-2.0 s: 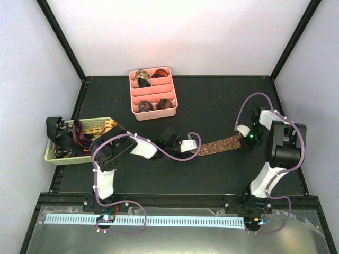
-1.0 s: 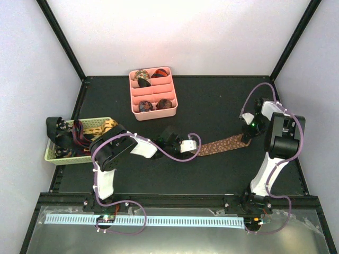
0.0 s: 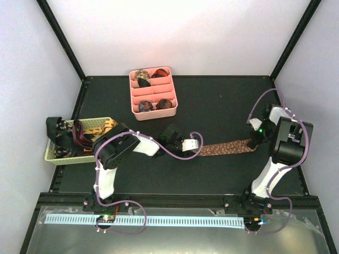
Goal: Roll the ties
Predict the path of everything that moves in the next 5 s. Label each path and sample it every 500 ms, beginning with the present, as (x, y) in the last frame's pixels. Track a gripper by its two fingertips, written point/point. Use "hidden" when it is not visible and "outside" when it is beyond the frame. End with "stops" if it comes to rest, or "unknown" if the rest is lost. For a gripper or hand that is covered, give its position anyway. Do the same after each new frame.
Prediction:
left gripper: (197, 148)/(196, 154) (197, 148)/(196, 154) (197, 148)/(196, 154) (197, 148)/(196, 154) (197, 148)/(196, 154) (197, 148)/(196, 154) (197, 148)/(196, 154) (197, 148)/(196, 154) (196, 148)/(196, 154) (193, 148)/(192, 155) (189, 146)/(188, 153)
right gripper: (247, 145)/(252, 149) (243, 134)/(246, 137) (239, 142)/(247, 145) (243, 143)/(249, 146) (244, 142)/(251, 146) (238, 124)/(243, 131) (220, 135)/(225, 141) (204, 146)/(210, 150) (202, 147)/(209, 151) (201, 147)/(207, 150) (201, 147)/(206, 149)

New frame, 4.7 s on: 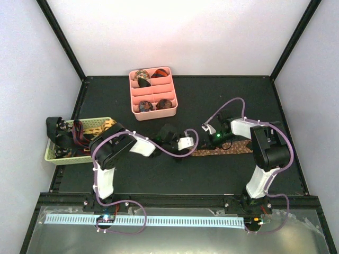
brown floral tie: (225, 148) (224, 148) (225, 148) (220, 147) (216, 147) (217, 147) stops
left gripper: (190, 149)/(188, 157) (189, 145)/(188, 151) (192, 145)/(191, 154) (191, 148)/(190, 160) (190, 143)/(192, 155) (194, 143)/(195, 154) (194, 145)/(193, 153) (194, 146)/(192, 153) (194, 146)/(192, 153) (191, 144)/(189, 154) (196, 143)/(195, 154)
right gripper: (201, 147)/(206, 149) (200, 147)/(205, 150) (203, 147)/(206, 150) (200, 146)/(202, 150) (196, 146)/(199, 150) (196, 146)/(199, 150) (199, 146)/(202, 151) (201, 146)/(204, 150) stops

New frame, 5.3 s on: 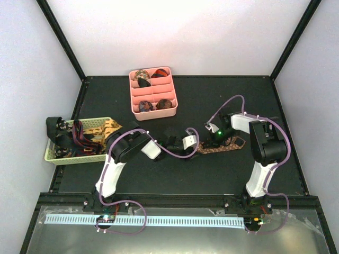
left gripper: (200, 143)/(199, 155) (199, 145)/(197, 152) (198, 145)/(196, 152) (198, 146)/(196, 152) (198, 146)/(196, 152) (196, 146)/(194, 153) (192, 147)/(190, 153) (191, 142)/(192, 151) (194, 145)/(193, 151) stops
right gripper: (203, 144)/(206, 148) (204, 144)/(208, 148) (211, 138)/(215, 142) (217, 134)/(223, 137) (219, 139)/(226, 140) (220, 142)/(228, 143) (220, 145)/(228, 146) (218, 146)/(227, 147) (220, 145)/(229, 147) (205, 139)/(211, 142) (202, 141)/(208, 144)

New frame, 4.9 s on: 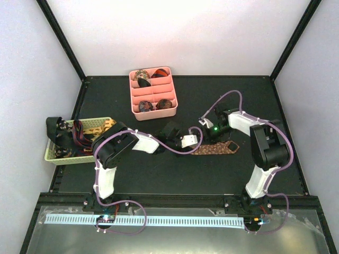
brown floral tie: (215, 148) (215, 148) (215, 148) (213, 147) (207, 144) stops
left gripper: (194, 145)/(193, 151) (193, 145)/(192, 152) (190, 144)/(188, 155) (190, 144)/(191, 156) (186, 143)/(187, 154) (193, 141)/(195, 150) (192, 143)/(191, 151) (192, 143)/(191, 151) (191, 144)/(190, 153) (192, 142)/(192, 153) (199, 141)/(200, 150)
right gripper: (203, 141)/(209, 144) (202, 143)/(207, 146) (202, 144)/(205, 148) (201, 144)/(204, 148) (195, 142)/(198, 146) (195, 142)/(198, 145) (197, 141)/(201, 144) (197, 141)/(201, 144) (200, 142)/(204, 146) stops

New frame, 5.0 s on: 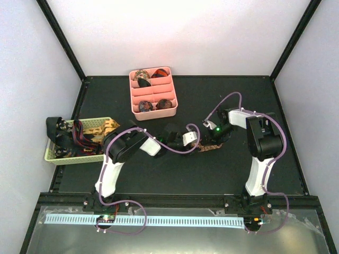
brown floral tie: (207, 144) (203, 147) (203, 147) (202, 147) (202, 145) (204, 145) (201, 146) (201, 146) (199, 147) stops
left gripper: (199, 141)/(200, 150) (193, 145)/(192, 152) (193, 145)/(192, 152) (190, 147)/(188, 156) (194, 142)/(193, 153) (203, 140)/(201, 149) (199, 142)/(198, 150) stops
right gripper: (201, 142)/(204, 146) (203, 142)/(209, 147) (202, 142)/(208, 146) (201, 142)/(206, 147) (202, 141)/(206, 146) (202, 141)/(206, 146) (208, 137)/(212, 141) (207, 134)/(211, 138) (203, 140)/(208, 144) (201, 141)/(206, 144) (200, 141)/(204, 145)

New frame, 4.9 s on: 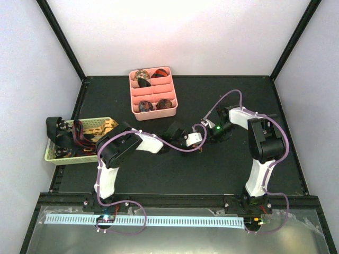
left gripper: (199, 142)/(198, 150) (194, 145)/(192, 153) (192, 145)/(191, 153) (194, 144)/(193, 152) (196, 143)/(194, 151) (196, 142)/(195, 150) (197, 142)/(195, 150) (197, 142)/(195, 150) (196, 142)/(194, 151) (195, 143)/(193, 152) (198, 143)/(197, 152)
right gripper: (200, 141)/(204, 144) (200, 142)/(203, 146) (200, 142)/(202, 146) (201, 141)/(205, 144) (203, 139)/(208, 142) (205, 140)/(211, 145) (202, 141)/(207, 144) (201, 141)/(206, 145) stops

